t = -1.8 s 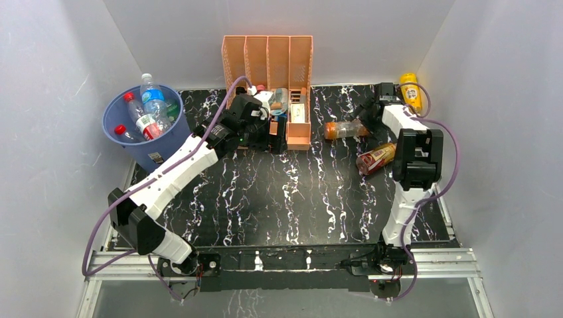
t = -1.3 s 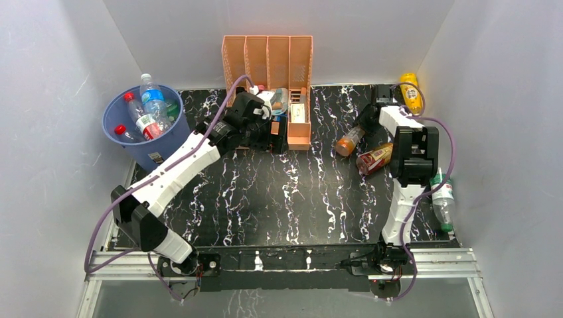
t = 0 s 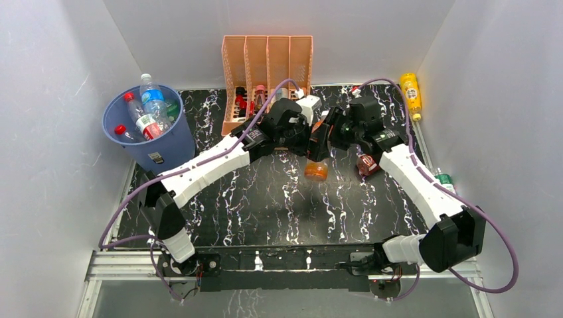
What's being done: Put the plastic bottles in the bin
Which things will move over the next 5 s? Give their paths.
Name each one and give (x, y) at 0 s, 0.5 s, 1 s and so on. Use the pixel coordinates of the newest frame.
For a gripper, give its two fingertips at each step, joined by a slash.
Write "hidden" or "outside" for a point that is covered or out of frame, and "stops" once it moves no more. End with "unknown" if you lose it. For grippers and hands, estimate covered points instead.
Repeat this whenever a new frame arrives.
orange drink bottle: (320, 148) (318, 147) (303, 138) (206, 86) (132, 98) (121, 119) (126, 121) stops
left gripper: (320, 160)/(327, 129) (319, 161)/(326, 131) (304, 154)/(312, 127) (211, 107)/(217, 85) (132, 113)/(142, 97) (118, 128)/(132, 113) (119, 129)/(137, 109) (130, 135)/(146, 118) (140, 141)/(155, 126) (135, 125)/(152, 106) (172, 105)/(189, 91)
right gripper: (320, 128)/(333, 144) (319, 128)/(331, 144) (315, 121)/(334, 134) (316, 116)/(337, 128) (316, 119)/(336, 131) (308, 128)/(331, 137) (306, 130)/(330, 139) (305, 132)/(329, 142) (304, 134)/(327, 145) (305, 134)/(327, 145) (327, 131)/(345, 141)

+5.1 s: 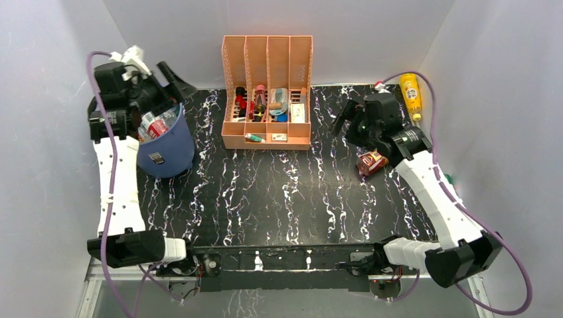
red and gold label tea bottle: (378, 157) (378, 157) (378, 157) (364, 153) (332, 152) (304, 157) (294, 165) (290, 165) (286, 161) (269, 139) (196, 96)
left gripper: (179, 103)/(195, 90) (258, 128)/(267, 120) (263, 145)/(273, 139) (265, 147)/(277, 141) (273, 147)/(287, 140) (279, 146)/(296, 136) (279, 151)/(296, 140) (277, 155)/(294, 145) (274, 153)/(290, 143) (257, 132)/(273, 122) (182, 93)/(197, 80)
right gripper: (331, 131)/(348, 141) (358, 150)/(371, 162) (375, 146)/(388, 162) (359, 146)/(374, 161) (325, 156)/(342, 167) (297, 169)/(315, 176) (286, 177)/(304, 182) (281, 176)/(299, 181) (278, 172)/(296, 178) (277, 173)/(296, 179) (281, 177)/(302, 183)

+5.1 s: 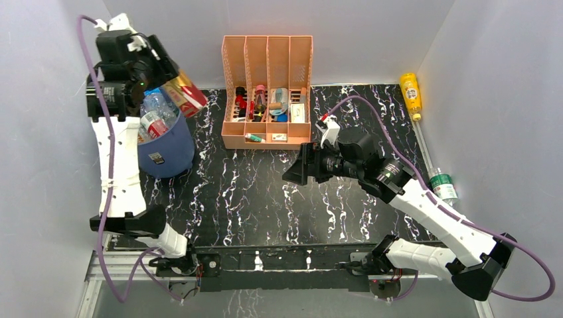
red and gold label tea bottle: (179, 87) (136, 110) (136, 111) (135, 111) (135, 112) (135, 113) stops
left gripper: (165, 84)/(179, 70) (127, 107)/(144, 93) (146, 116)/(163, 102) (165, 124)/(182, 112) (184, 132)/(201, 121) (204, 141)/(220, 130) (223, 149)/(239, 140) (242, 158)/(258, 149) (261, 166)/(277, 159) (280, 174)/(296, 168) (299, 183)/(315, 178)
right gripper: (282, 177)/(304, 184) (285, 183)/(305, 188) (293, 180)/(313, 186) (301, 177)/(321, 183) (309, 174)/(328, 181) (317, 171)/(336, 179) (324, 168)/(344, 176) (332, 165)/(351, 174) (340, 162)/(359, 171) (348, 159)/(367, 169) (356, 156)/(374, 166)

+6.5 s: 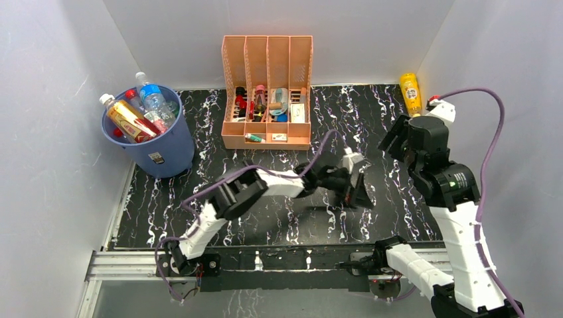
left gripper: (358, 208)/(373, 206) (346, 207)/(361, 204) (333, 205)/(350, 201) (321, 204)/(338, 199) (308, 202)/(326, 196) (300, 201)/(318, 194) (298, 201)/(317, 194) (297, 201)/(316, 194) stops
right gripper: (380, 147)/(398, 159) (388, 153)/(404, 164) (396, 160)/(410, 168) (404, 166)/(417, 173) (412, 173)/(423, 177) (416, 176)/(427, 179) (414, 172)/(424, 175) (411, 168)/(422, 172) (409, 164)/(420, 169) (407, 160)/(417, 165) (404, 156)/(415, 162)

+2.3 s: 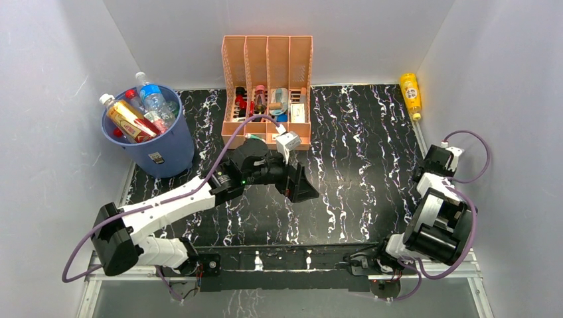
left gripper: (300, 201)/(318, 194) (299, 201)/(317, 194) (298, 201)/(316, 194) (297, 201)/(315, 195) (296, 201)/(313, 195) (294, 201)/(312, 195) (293, 201)/(311, 195) (293, 202)/(309, 195) (293, 203)/(306, 195) (293, 204)/(304, 195) (293, 206)/(301, 194)
right gripper: (417, 177)/(428, 180) (415, 173)/(425, 177) (412, 169)/(423, 173) (410, 165)/(420, 170) (408, 161)/(418, 166) (405, 157)/(416, 163) (403, 153)/(413, 159) (402, 153)/(413, 159) (403, 155)/(413, 161) stops

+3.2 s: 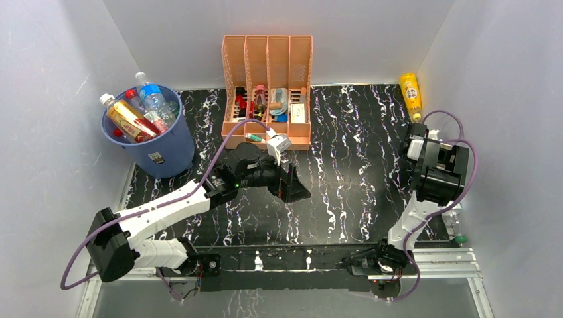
left gripper: (293, 201)/(311, 195) (293, 202)/(308, 195) (293, 204)/(305, 195) (293, 205)/(303, 195) (293, 206)/(300, 194) (293, 207)/(297, 194) (293, 208)/(295, 194) (293, 210)/(292, 194) (293, 211)/(289, 194) (293, 212)/(287, 194) (293, 213)/(284, 193)
right gripper: (402, 152)/(413, 158) (402, 153)/(413, 160) (403, 155)/(413, 161) (403, 157)/(414, 162) (403, 158)/(414, 164) (404, 160)/(415, 165) (404, 161)/(415, 167) (404, 163)/(415, 168) (405, 164)/(416, 170) stops

